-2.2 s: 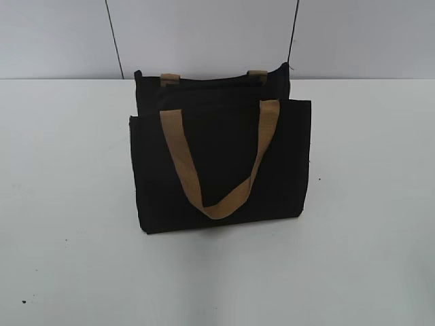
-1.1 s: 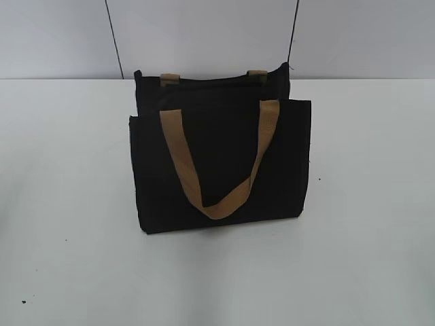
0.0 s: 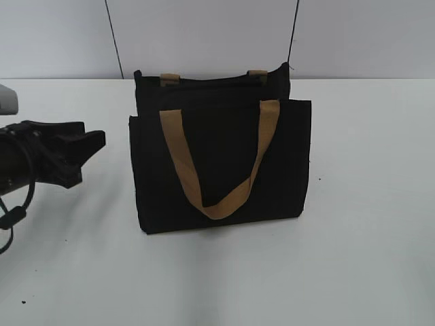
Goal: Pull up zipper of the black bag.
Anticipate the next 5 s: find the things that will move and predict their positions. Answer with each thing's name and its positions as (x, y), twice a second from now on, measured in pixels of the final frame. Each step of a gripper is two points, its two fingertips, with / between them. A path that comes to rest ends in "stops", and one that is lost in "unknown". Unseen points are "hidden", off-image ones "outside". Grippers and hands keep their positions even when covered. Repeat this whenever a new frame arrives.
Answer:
robot's left gripper: (83, 127)/(101, 135) (122, 159)/(136, 169) (139, 155)/(151, 166) (145, 153)/(156, 165) (153, 160)/(162, 169) (145, 146)/(146, 147) (90, 72)/(92, 74) (76, 38)/(78, 40) (78, 36)/(79, 38) (76, 41)/(77, 42) (73, 81)/(75, 83)

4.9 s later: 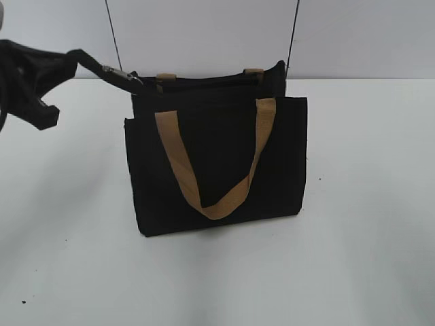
robot's left gripper: (72, 66)/(74, 67) (98, 118)/(109, 124) (78, 153)/(107, 167) (126, 167)/(144, 179) (142, 149)/(156, 159) (140, 128)/(141, 129) (113, 46)/(114, 47) (129, 41)/(130, 42) stops
robot's right gripper: outside outside outside outside outside outside outside (375, 140)/(410, 108) (303, 74)/(326, 52) (206, 143)/(220, 107) (173, 92)/(185, 73)

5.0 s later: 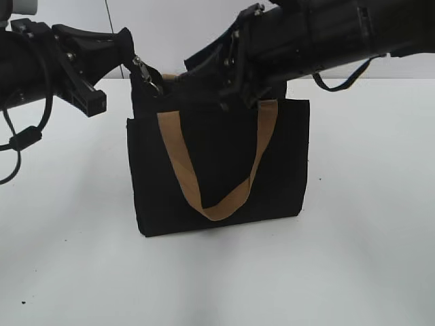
robot's left gripper: (129, 44)/(130, 45) (129, 45)/(130, 46) (129, 45)/(130, 46) (129, 45)/(130, 46) (129, 46)/(130, 46) (129, 46)/(130, 47) (129, 46)/(130, 47) (113, 79)/(114, 80) (92, 99)/(93, 100) (90, 100)/(91, 100) (88, 101)/(89, 102)
robot's right gripper: (173, 92)/(185, 73) (159, 89)/(168, 76) (150, 101)/(159, 88) (154, 104)/(163, 93) (150, 84)/(159, 74) (151, 91)/(155, 86) (154, 91)/(154, 91) (169, 92)/(169, 92) (178, 88)/(178, 88) (220, 74)/(220, 74) (289, 75)/(289, 75)

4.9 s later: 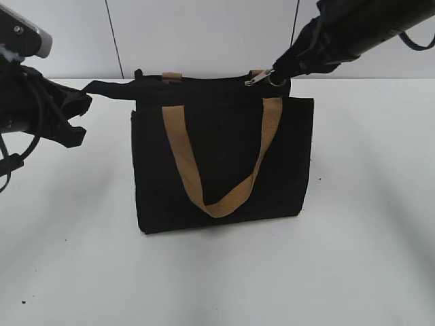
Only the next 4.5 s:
robot's left gripper: (88, 101)/(89, 102) (83, 100)/(87, 102) (38, 120)/(77, 128) outside outside stops
robot's right gripper: (279, 74)/(279, 74) (289, 77)/(291, 75) (294, 80)/(322, 73) (353, 149)/(382, 135) outside outside stops

